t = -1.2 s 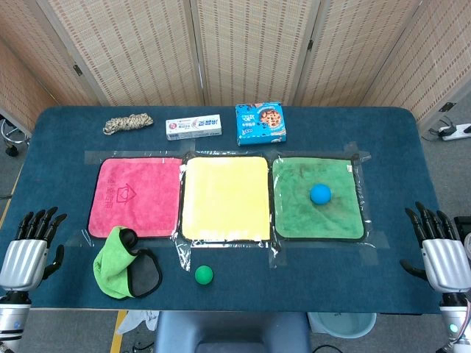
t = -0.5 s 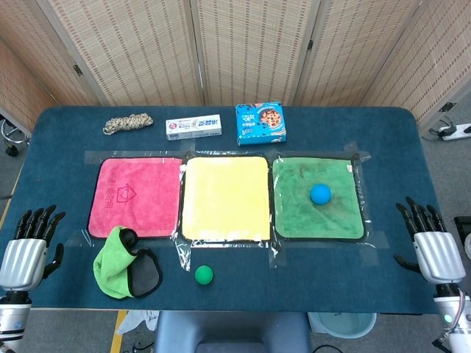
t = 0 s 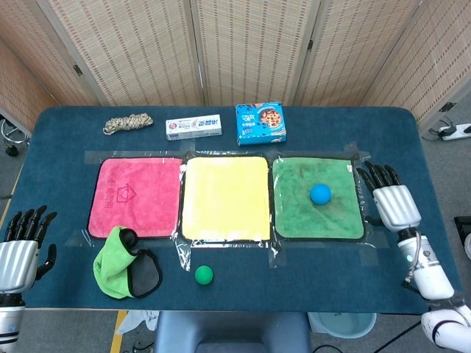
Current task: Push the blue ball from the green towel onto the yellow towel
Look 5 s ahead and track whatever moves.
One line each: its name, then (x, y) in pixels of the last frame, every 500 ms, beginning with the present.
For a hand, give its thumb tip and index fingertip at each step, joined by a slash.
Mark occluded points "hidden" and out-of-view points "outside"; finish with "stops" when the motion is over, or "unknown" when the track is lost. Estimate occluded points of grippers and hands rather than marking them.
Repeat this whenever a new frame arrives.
blue ball: (320, 194) (320, 194) (320, 194) (312, 195) (297, 197) (294, 200) (294, 201) (285, 201) (266, 203) (261, 207) (262, 207)
left robot hand: (53, 246)/(56, 213) (49, 248)/(52, 216) (47, 249)/(49, 218) (47, 251)/(49, 219) (46, 252)/(48, 220) (48, 253)/(51, 221) (50, 254)/(54, 222) stops
right robot hand: (366, 218)/(358, 169) (349, 197)/(339, 152) (336, 191)/(326, 149) (323, 190)/(313, 149) (307, 190)/(295, 150) (310, 195)/(296, 154) (312, 201)/(297, 160) (298, 203)/(282, 163) (276, 199)/(259, 159) (273, 203)/(255, 163) (275, 209)/(255, 171)

